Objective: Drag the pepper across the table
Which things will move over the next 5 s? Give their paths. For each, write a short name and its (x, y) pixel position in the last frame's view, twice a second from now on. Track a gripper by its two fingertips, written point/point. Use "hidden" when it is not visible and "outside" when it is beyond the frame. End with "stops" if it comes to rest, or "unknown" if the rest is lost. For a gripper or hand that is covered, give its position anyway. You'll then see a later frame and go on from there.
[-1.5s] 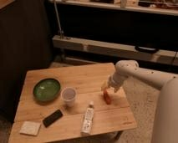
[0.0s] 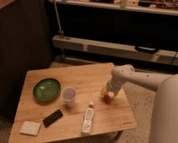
robot's right gripper: (100, 93)/(113, 93) (99, 94)/(112, 94) (102, 95)/(109, 95) (104, 95)/(107, 95) stops

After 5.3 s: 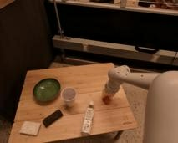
red pepper: (107, 98) (106, 97) (104, 97) (103, 96) (102, 96) (100, 95) (99, 94) (98, 93) (97, 92) (95, 92) (94, 91)
robot's right gripper: (104, 95)/(108, 95) (105, 94)/(106, 94) (104, 93)/(105, 93) (102, 93)/(103, 93) (101, 93)/(102, 93) (99, 92)/(100, 92) (98, 91)/(99, 91) (97, 90)/(98, 90) (96, 89)/(97, 89) (95, 89)/(96, 89) (93, 88)/(94, 88)

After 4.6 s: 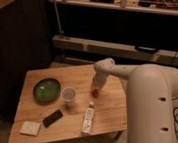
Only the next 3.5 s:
red pepper: (95, 92) (94, 91) (92, 90) (90, 90) (89, 89) (87, 89) (86, 89) (84, 89)
robot's right gripper: (94, 89)/(95, 88) (92, 88)/(93, 88) (91, 88)/(92, 88) (89, 87)/(90, 86) (87, 86)/(88, 86) (86, 86)/(87, 85) (84, 86)/(85, 86) (83, 87)/(84, 86)

